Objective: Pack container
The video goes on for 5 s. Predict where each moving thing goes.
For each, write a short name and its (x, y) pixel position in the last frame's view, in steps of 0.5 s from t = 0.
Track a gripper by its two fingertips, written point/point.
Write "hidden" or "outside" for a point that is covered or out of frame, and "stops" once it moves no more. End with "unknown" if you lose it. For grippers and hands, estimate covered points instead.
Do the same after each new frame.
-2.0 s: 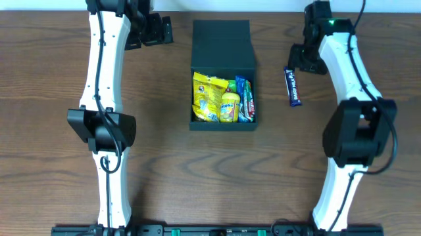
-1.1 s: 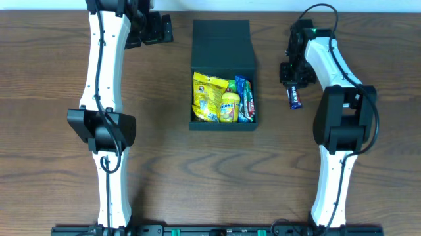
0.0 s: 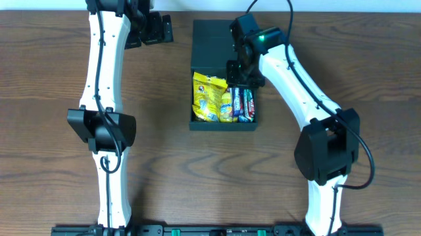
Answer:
dark green hinged box lid: (222, 45) (222, 45) (222, 45) (222, 45) (222, 45) (222, 44) (223, 40) (225, 49) (224, 96) stops
robot's left gripper: (141, 43)/(171, 39) (141, 43)/(171, 39) (141, 45)/(171, 41) (158, 31)/(162, 31) (181, 61)/(181, 60) (193, 60)/(194, 60) (198, 56)/(198, 55) (202, 34)/(202, 33) (199, 42)/(199, 42) (165, 16)/(166, 16) (134, 53)/(134, 53)
robot's right gripper: (231, 85)/(242, 86) (240, 83)/(242, 84) (239, 87)/(239, 87) (261, 56)/(261, 56) (270, 66)/(270, 66) (251, 66)/(251, 66) (249, 58)/(249, 58) (255, 41)/(255, 41) (270, 50)/(270, 50) (335, 51)/(335, 51) (339, 85)/(339, 85)

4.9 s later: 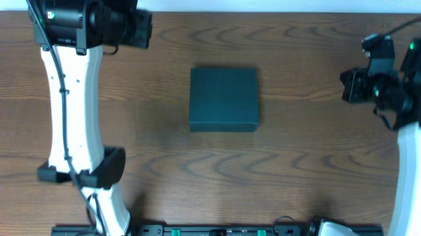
robot's left gripper: (141, 34)/(142, 34) (128, 104)/(129, 104) (115, 102)/(150, 103) (116, 98)/(150, 97) (105, 101)/(142, 100) (92, 141)/(128, 137) (102, 155)/(134, 150) stops
robot's right gripper: (342, 75)/(342, 75) (321, 107)/(322, 107) (307, 99)/(336, 101) (307, 98)/(336, 101) (307, 98)/(336, 101) (307, 98)/(337, 101) (307, 98)/(337, 101) (307, 98)/(337, 101) (307, 98)/(337, 101) (311, 104)/(344, 99) (303, 144)/(340, 134)

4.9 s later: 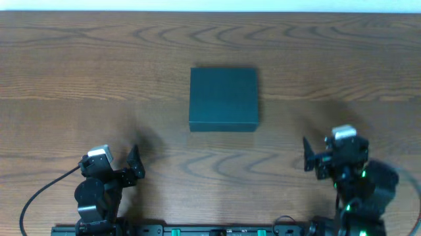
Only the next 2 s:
robot's right gripper: (305, 138)/(342, 129) (297, 151)/(334, 141) (293, 154)/(327, 143) stops

